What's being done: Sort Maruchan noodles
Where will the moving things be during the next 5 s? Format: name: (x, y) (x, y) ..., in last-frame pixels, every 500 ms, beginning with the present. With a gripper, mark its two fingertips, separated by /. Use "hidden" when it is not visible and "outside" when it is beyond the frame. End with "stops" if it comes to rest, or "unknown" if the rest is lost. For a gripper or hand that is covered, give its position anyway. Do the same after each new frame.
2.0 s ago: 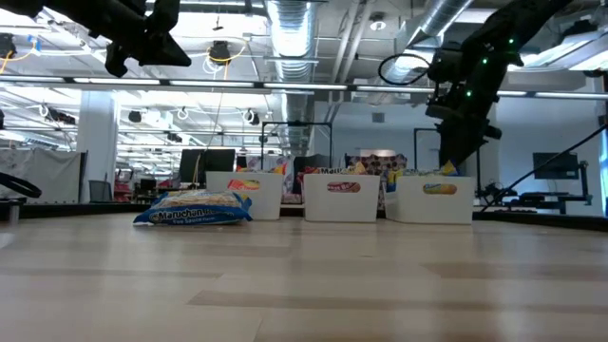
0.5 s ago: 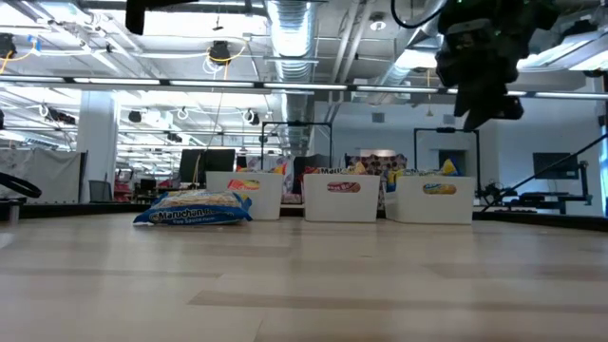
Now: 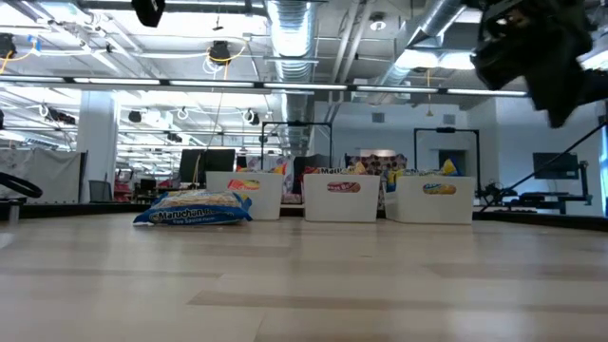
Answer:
orange Maruchan noodle packet: hidden hidden hidden hidden hidden hidden hidden (592, 213) (534, 176) (431, 89) (380, 63)
robot's left gripper: outside outside outside outside outside outside (188, 4)/(188, 4) (190, 8)/(189, 6) (219, 44)/(223, 24) (264, 48)/(269, 26) (298, 54)/(301, 32)
robot's right gripper: (538, 106)/(557, 124) outside outside outside outside outside outside outside (582, 140)/(582, 140) (439, 61)/(439, 62) (397, 46)/(397, 47)

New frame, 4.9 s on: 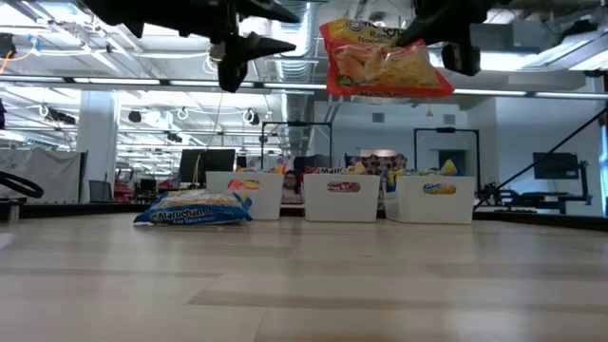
orange Maruchan noodle packet: (381, 62) (376, 65) (368, 73) (353, 87) (352, 83) (350, 79) (350, 73) (350, 72) (350, 73) (346, 71) (344, 72)
robot's left gripper: (294, 45)/(297, 22) (316, 61)/(318, 39) (317, 62)/(318, 42) (318, 65)/(319, 45) (318, 67)/(319, 48) (317, 69)/(317, 67) (321, 57)/(321, 57) (324, 56)/(324, 56) (323, 58)/(323, 58) (321, 59)/(323, 47) (322, 58)/(325, 37)
robot's right gripper: (399, 44)/(399, 45) (391, 50)/(391, 51) (388, 51)/(388, 52) (365, 61)/(365, 62) (353, 45)/(353, 46) (349, 39)/(350, 40) (344, 31)/(344, 33) (344, 37)/(344, 38) (344, 37)/(345, 38) (344, 36)/(345, 36) (346, 40)/(347, 41)

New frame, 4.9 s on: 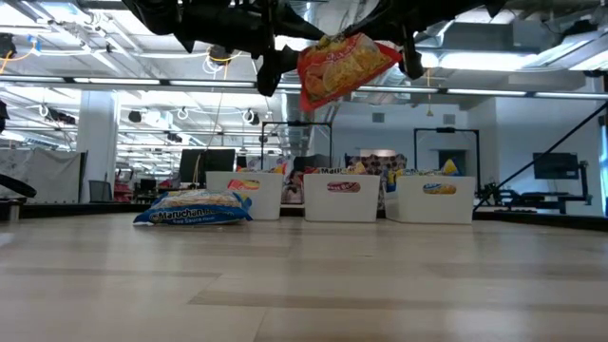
orange Maruchan noodle packet: (344, 69) (347, 83) (351, 89) (354, 94) (357, 99) (357, 92) (353, 85) (351, 82) (351, 82) (354, 79) (359, 73)
robot's left gripper: (322, 58)/(325, 37) (323, 55)/(325, 34) (320, 57)/(320, 35) (316, 63)/(317, 40) (312, 61)/(311, 38) (307, 62)/(304, 40) (305, 65)/(301, 44) (312, 44)/(307, 22) (316, 50)/(313, 29) (336, 62)/(330, 38) (342, 71)/(339, 48)
robot's right gripper: (345, 36)/(345, 37) (352, 51)/(352, 52) (356, 56)/(356, 57) (358, 63)/(359, 64) (361, 66)/(361, 66) (362, 58)/(362, 59) (358, 54)/(358, 55) stops

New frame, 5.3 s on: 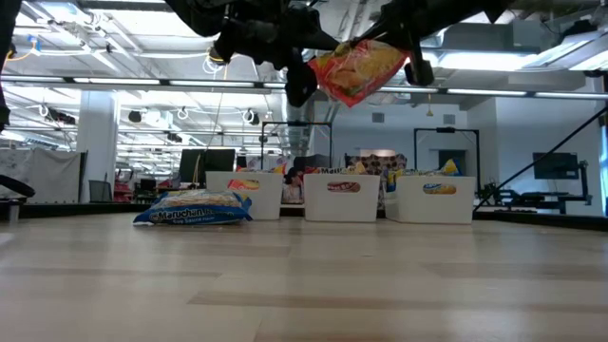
orange Maruchan noodle packet: (357, 70) (357, 66) (355, 70) (346, 90) (308, 113) (263, 138) (246, 156) (251, 173) (253, 183) (250, 178) (248, 176)
robot's left gripper: (342, 68)/(340, 44) (342, 58)/(342, 56) (339, 57)/(339, 57) (327, 70)/(327, 70) (300, 86)/(300, 86) (253, 117)/(253, 117) (240, 130)/(240, 130) (250, 153)/(250, 153) (245, 175)/(245, 175) (248, 172)/(248, 172) (249, 160)/(249, 160)
robot's right gripper: (350, 45)/(350, 46) (348, 43)/(349, 44) (346, 37)/(350, 51) (348, 34)/(353, 52) (350, 32)/(354, 50) (346, 25)/(350, 42) (347, 28)/(351, 44) stops

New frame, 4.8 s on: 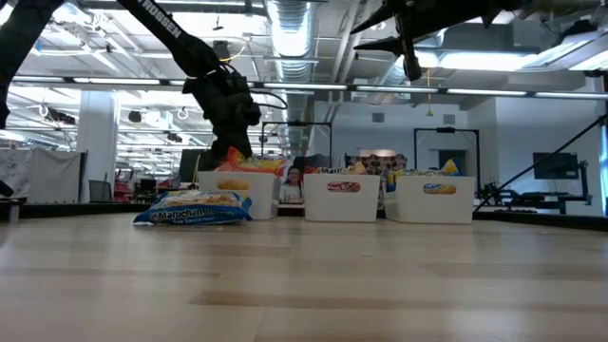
robot's left gripper: (252, 157)/(252, 157) (252, 160)/(254, 156) (237, 168)/(241, 161) (226, 172)/(231, 167) (230, 165)/(236, 159) (206, 141)/(214, 129) (174, 131)/(179, 114) (152, 148)/(160, 132) (142, 182)/(155, 170) (165, 186)/(176, 176) (168, 198)/(180, 187)
robot's right gripper: (349, 33)/(353, 49) (348, 31)/(352, 47) (348, 31)/(352, 48) (347, 29)/(351, 45) (347, 28)/(351, 45) (347, 27)/(351, 44) (343, 18)/(347, 36) (320, 30)/(324, 49) (319, 22)/(321, 43) stops

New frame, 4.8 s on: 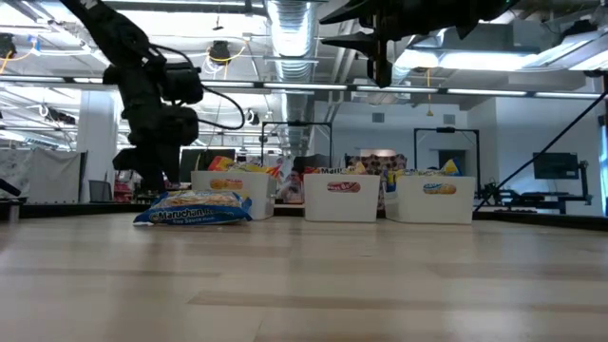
blue Maruchan noodle packet: (195, 208) (199, 209) (204, 209) (216, 208) (237, 200) (247, 196) stops
robot's left gripper: (164, 190)/(175, 181) (174, 200)/(187, 189) (177, 201)/(190, 190) (195, 190)/(196, 189) (214, 171)/(214, 171) (226, 158)/(226, 158) (225, 157)/(225, 157) (224, 157)/(224, 157) (224, 158)/(224, 158) (225, 160)/(225, 160) (227, 163)/(227, 163)
robot's right gripper: (319, 22)/(321, 43) (319, 22)/(321, 43) (319, 23)/(321, 43) (319, 23)/(321, 43) (319, 28)/(320, 46) (303, 92)/(307, 106) (274, 136)/(279, 148) (266, 136)/(267, 145) (266, 159)/(266, 167) (262, 174)/(260, 184) (267, 192)/(267, 196)

